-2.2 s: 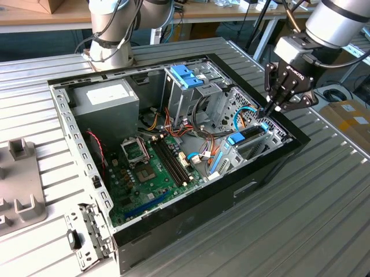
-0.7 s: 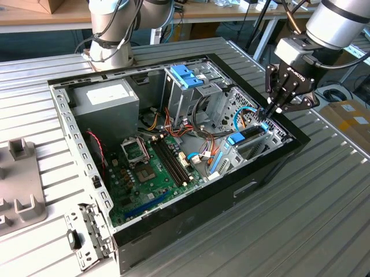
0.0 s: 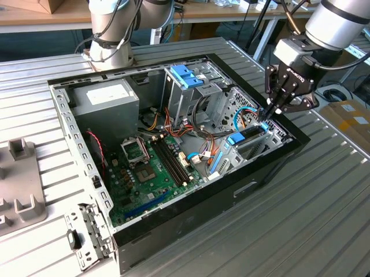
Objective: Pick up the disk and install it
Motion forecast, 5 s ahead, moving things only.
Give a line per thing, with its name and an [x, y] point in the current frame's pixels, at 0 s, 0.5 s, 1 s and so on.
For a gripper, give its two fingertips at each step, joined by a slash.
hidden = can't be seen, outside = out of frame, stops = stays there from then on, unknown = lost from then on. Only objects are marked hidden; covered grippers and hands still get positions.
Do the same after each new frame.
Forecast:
black power connector with coloured wires: [261, 115] [261, 116] [261, 117] [261, 119] [261, 120] [260, 121] [259, 122] stops
gripper: [269, 113]/[271, 115] [270, 114]/[271, 116] [269, 115]/[271, 117] [269, 116]/[271, 118] [268, 117]/[269, 119] [267, 117]/[269, 119] [266, 118]/[268, 121] [265, 119]/[267, 121] stops

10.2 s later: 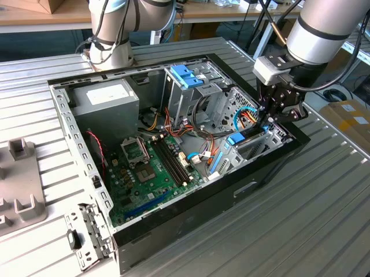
black power connector with coloured wires: [257, 123] [259, 123] [261, 123] [263, 123] [264, 122] [264, 121] stops
gripper: [266, 119]/[267, 121] [265, 119]/[267, 121] [264, 117]/[269, 123] [264, 117]/[269, 123] [265, 115]/[270, 122] [265, 114]/[271, 121] stops

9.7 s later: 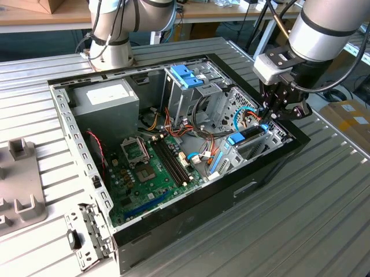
black power connector with coloured wires: [261, 121] [259, 121] [258, 121] [256, 121] [256, 122] [256, 123] stops
gripper: [269, 115]/[271, 117] [267, 116]/[268, 118] [265, 117]/[267, 119] [264, 117]/[265, 119] [263, 117]/[264, 119] [263, 119]/[264, 121] [262, 119]/[263, 121] stops

